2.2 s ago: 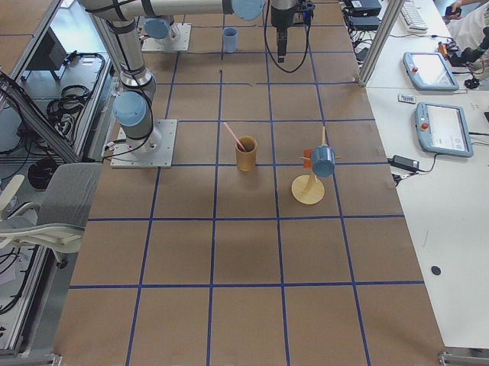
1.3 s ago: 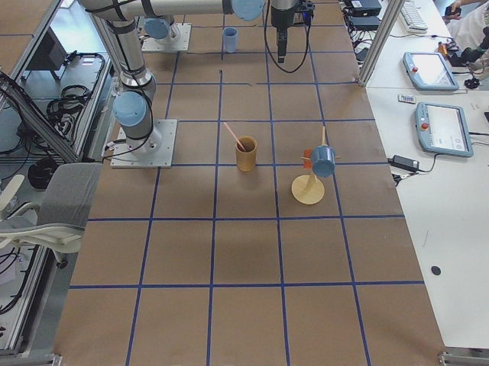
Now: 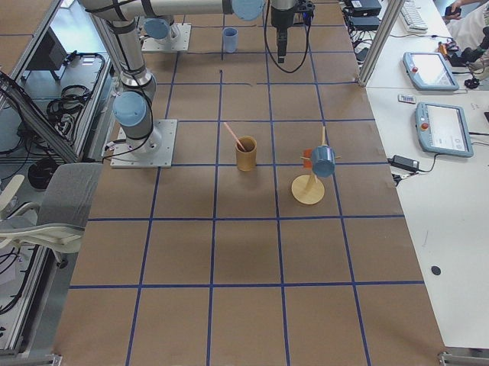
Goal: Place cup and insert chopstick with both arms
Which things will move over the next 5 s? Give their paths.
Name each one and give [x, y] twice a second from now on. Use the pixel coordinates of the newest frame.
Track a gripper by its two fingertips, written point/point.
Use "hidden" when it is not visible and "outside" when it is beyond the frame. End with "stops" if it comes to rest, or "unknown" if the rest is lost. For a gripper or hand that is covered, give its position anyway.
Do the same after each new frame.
light blue cup: [230, 40] [230, 40] [230, 40] [230, 40] [230, 40] [231, 40] [234, 41] [253, 48] [271, 55] [284, 62] [288, 70]
robot's left gripper: outside outside/[261, 1] [249, 1]/[251, 10] [236, 24]/[236, 34] [232, 32]/[231, 41] [231, 38]/[231, 41] [236, 36]/[237, 37] [251, 38]/[252, 38] [272, 50]/[273, 50] [297, 57]/[298, 57] [298, 66]/[299, 66]
robot's right gripper: [281, 47]/[281, 62] [281, 48]/[281, 63] [282, 48]/[282, 63] [282, 49]/[282, 64] [282, 49]/[282, 64] [282, 52]/[281, 67] [282, 73]/[277, 88] [272, 88]/[264, 104] [257, 97]/[248, 113] [245, 109]/[235, 125] [238, 117]/[227, 132]

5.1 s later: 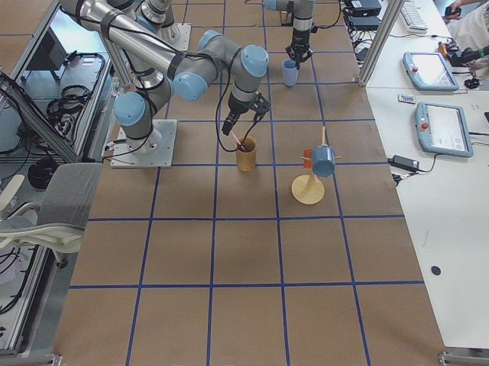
pink chopstick: [238, 142] [239, 142] [240, 142] [241, 140] [242, 126] [244, 112] [263, 87] [282, 62] [302, 38] [296, 40] [289, 44]
robot's left gripper: [297, 68]/[298, 68] [294, 65]/[302, 67] [294, 43]/[310, 47] [279, 20]/[291, 27] outside/[272, 8] outside stops
robot's right gripper: [236, 118]/[226, 134] [230, 124]/[224, 134] [228, 128]/[225, 132] [229, 128]/[229, 129] [232, 118]/[231, 120] [231, 93]/[230, 94] [239, 68]/[238, 70] [272, 35]/[271, 37] [292, 19]/[291, 21] [287, 22]/[286, 23] [278, 28]/[277, 29]

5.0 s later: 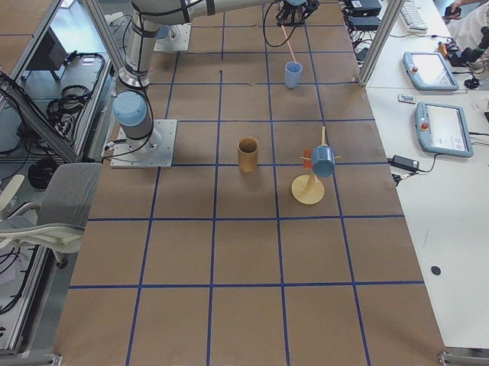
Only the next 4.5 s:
pink chopstick: [289, 44] [288, 53] [287, 61] stops
robot's right gripper: [278, 29]/[277, 30] [278, 33]/[277, 35] [281, 40]/[279, 42] [285, 42]/[279, 49] [300, 36]/[296, 50] [277, 37]/[276, 52] [274, 44]/[276, 58] [268, 40]/[271, 54] [268, 41]/[271, 55] [270, 43]/[274, 57]

